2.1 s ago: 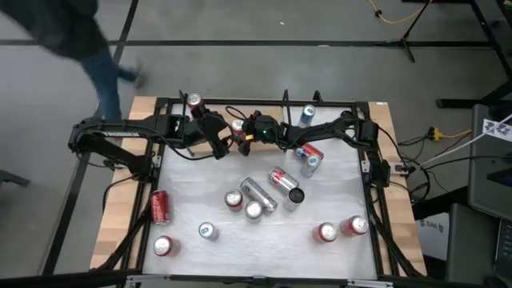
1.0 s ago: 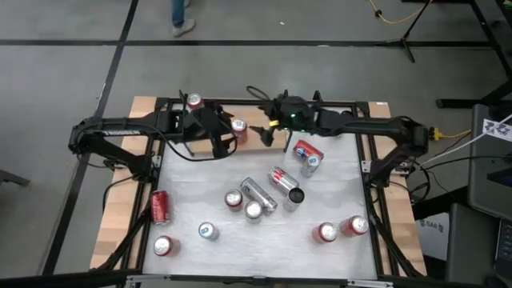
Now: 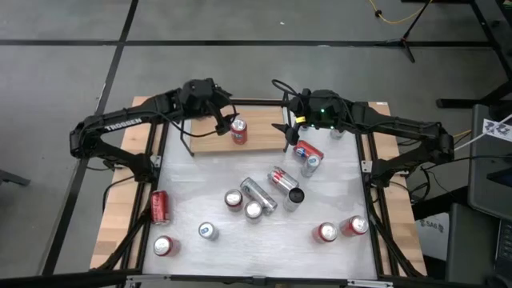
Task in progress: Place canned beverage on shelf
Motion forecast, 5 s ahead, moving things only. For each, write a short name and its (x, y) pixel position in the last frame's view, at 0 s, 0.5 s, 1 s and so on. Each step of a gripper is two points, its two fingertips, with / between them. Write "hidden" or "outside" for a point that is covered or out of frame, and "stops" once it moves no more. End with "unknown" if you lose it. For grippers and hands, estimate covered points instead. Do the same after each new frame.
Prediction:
red soda can: (239, 131) (239, 131) (239, 131) (239, 131) (240, 132) (240, 132) (241, 132) (242, 130) (232, 123) (224, 120) (217, 119)
robot's left gripper: (233, 96)/(239, 113) (238, 98)/(240, 116) (243, 105)/(242, 122) (243, 118)/(241, 133) (239, 119)/(238, 134) (237, 117)/(237, 132) (240, 121)/(239, 136) (237, 118)/(240, 130) (225, 115)/(234, 124) (217, 115)/(227, 124) (208, 115)/(218, 123)

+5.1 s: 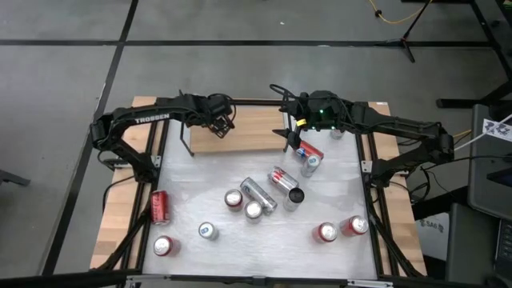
red soda can: (216, 119) (215, 119) (215, 119) (215, 120) (214, 122) (212, 124) (213, 124) (211, 124) (206, 123) (201, 123) (197, 122)
robot's left gripper: (206, 115)/(217, 123) (204, 115)/(215, 123) (204, 114)/(216, 124) (203, 114)/(217, 125) (204, 113)/(218, 124) (218, 106)/(231, 117) (222, 108)/(233, 119) (225, 115)/(231, 122) (215, 115)/(222, 123) (209, 113)/(216, 120) (206, 113)/(213, 120)

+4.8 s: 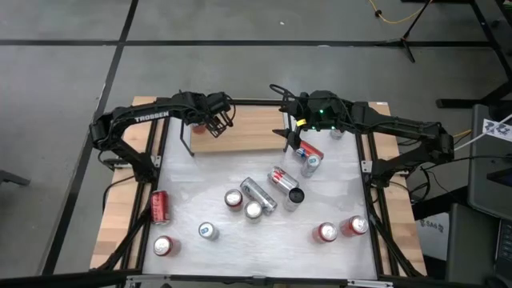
robot's left gripper: (205, 113)/(213, 120) (209, 112)/(216, 120) (230, 119)/(236, 128) (231, 121)/(238, 132) (230, 123)/(239, 139) (233, 133)/(240, 151) (234, 154)/(240, 174) (208, 186)/(221, 201) (174, 219)/(188, 235) (153, 232)/(164, 252) (154, 235)/(164, 256)

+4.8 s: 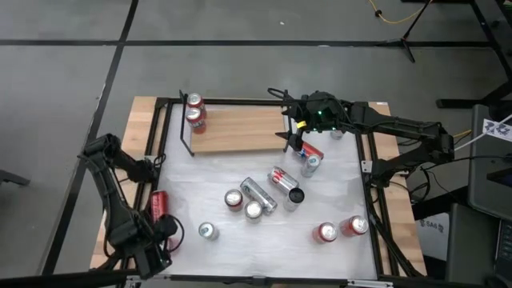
red soda can: (166, 246) (166, 246) (166, 246) hidden hidden hidden hidden (163, 199) (177, 182) (199, 154) (217, 139)
robot's left gripper: (152, 235)/(162, 255) (156, 234)/(166, 254) (159, 234)/(168, 254) (160, 232)/(169, 252) (161, 233)/(168, 250) (162, 233)/(169, 249) (163, 227)/(172, 242) (168, 205)/(179, 217) (185, 173)/(200, 179) (191, 149)/(208, 148) (209, 136)/(224, 132)

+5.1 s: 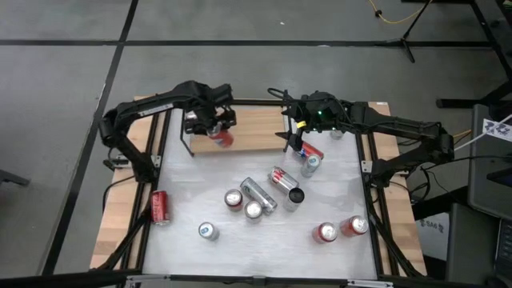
red soda can: (220, 137) (221, 136) (221, 137) (222, 137) (225, 130) (226, 125) (226, 125) (227, 130) stops
robot's left gripper: (210, 135)/(225, 132) (212, 135)/(226, 133) (213, 136)/(230, 132) (214, 135)/(230, 132) (216, 130)/(233, 126) (218, 123)/(234, 119) (218, 123)/(234, 119) (220, 127)/(236, 125) stops

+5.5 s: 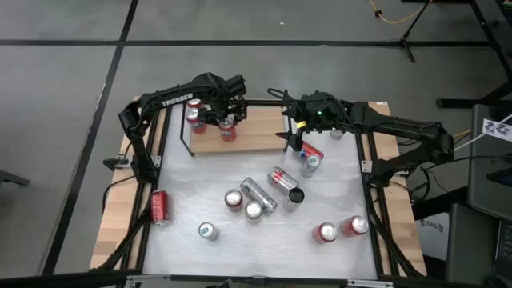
robot's left gripper: (220, 126)/(236, 125) (221, 125)/(238, 123) (222, 122)/(240, 125) (219, 105)/(232, 116) (230, 104)/(230, 124) (234, 113)/(226, 131) (233, 118)/(223, 134) (235, 116)/(225, 133) (236, 118)/(226, 135) (237, 120)/(226, 137) (240, 116)/(229, 133)

